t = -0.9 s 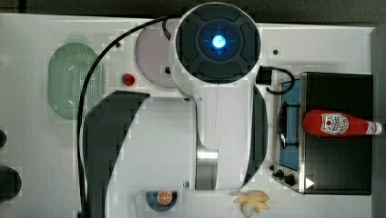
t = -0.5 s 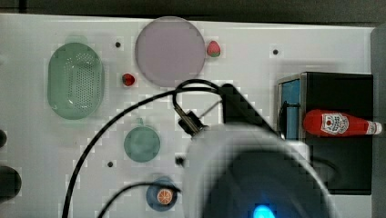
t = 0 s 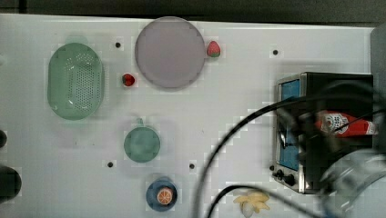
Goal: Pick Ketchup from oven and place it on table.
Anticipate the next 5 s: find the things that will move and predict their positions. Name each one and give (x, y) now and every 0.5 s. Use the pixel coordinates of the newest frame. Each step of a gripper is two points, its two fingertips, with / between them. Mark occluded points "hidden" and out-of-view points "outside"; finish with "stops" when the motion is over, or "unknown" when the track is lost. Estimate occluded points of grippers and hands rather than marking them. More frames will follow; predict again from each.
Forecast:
red ketchup bottle: (340, 124) (340, 124) (340, 124) (340, 124) hidden (341, 122) (343, 88) hidden (175, 80) (198, 96) (211, 109)
gripper: (307, 161)/(285, 113) (357, 157)/(350, 117) (356, 154)/(354, 120) (335, 144)/(336, 114) (328, 146)/(328, 120) (334, 144)/(333, 121) (358, 123)/(352, 93) (257, 93)/(240, 65) (180, 108)/(162, 91) (205, 135)/(191, 119) (214, 133)/(202, 118)

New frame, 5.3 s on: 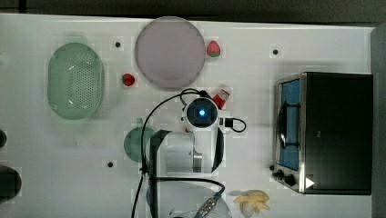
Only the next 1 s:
gripper: (207, 136)/(191, 117) (208, 138)/(191, 118) (216, 115)/(192, 87)

